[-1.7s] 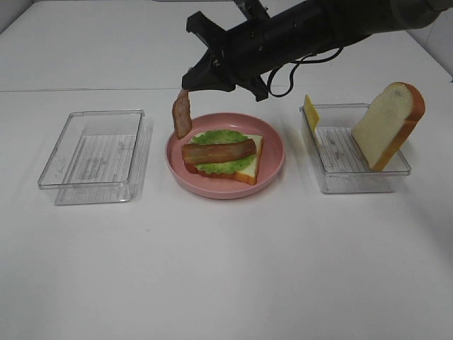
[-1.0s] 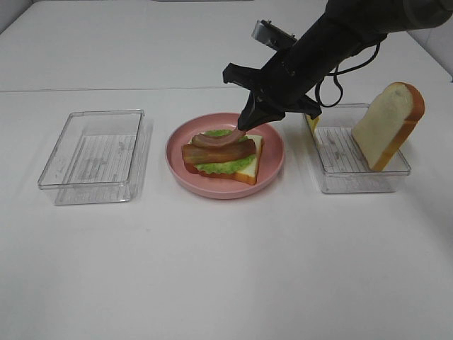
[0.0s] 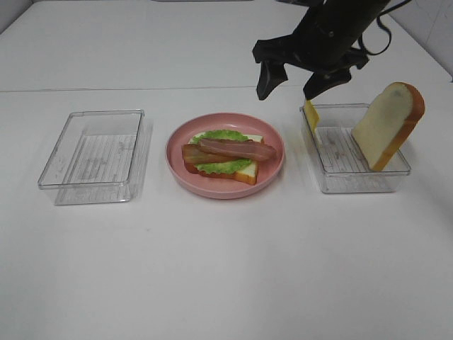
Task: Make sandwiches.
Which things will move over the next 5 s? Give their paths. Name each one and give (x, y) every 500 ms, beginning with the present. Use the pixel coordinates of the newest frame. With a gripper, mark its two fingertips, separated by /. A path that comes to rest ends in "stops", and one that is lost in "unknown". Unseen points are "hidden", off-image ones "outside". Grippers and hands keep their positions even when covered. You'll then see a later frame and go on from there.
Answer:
yellow cheese slice: (312, 120) (312, 120) (312, 120) (312, 120) (313, 119) (306, 94) (267, 77) (220, 105) (207, 132) (232, 144) (235, 148)
black robot gripper: (261, 99)/(308, 98) (275, 104)/(317, 102) (288, 108)/(326, 105) (301, 113)/(330, 109) (310, 117)/(313, 117) (305, 85)/(308, 86) (266, 65)/(270, 68) (220, 95)/(224, 98) (211, 124)/(214, 127) (240, 133)/(252, 135) (243, 122)/(290, 119)

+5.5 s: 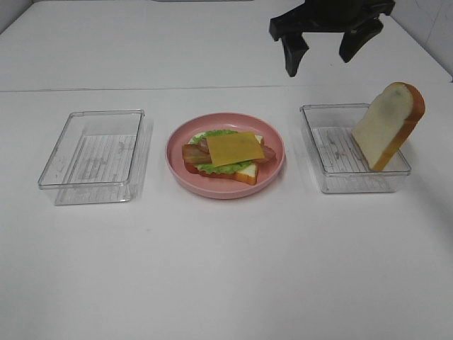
white bread slice: (389, 125) (389, 125) (389, 125) (382, 109) (376, 93) (331, 92) (259, 102) (220, 118) (217, 128) (224, 133) (229, 141)
black robot gripper: (292, 76)/(345, 62) (366, 55)/(425, 51) (388, 85)/(443, 91) (388, 76)/(425, 80) (389, 67)/(407, 70) (348, 71)/(359, 73) (278, 82)/(290, 86) (238, 101)/(249, 108) (237, 113)/(248, 120) (231, 112)/(263, 133) (252, 110)/(298, 126)

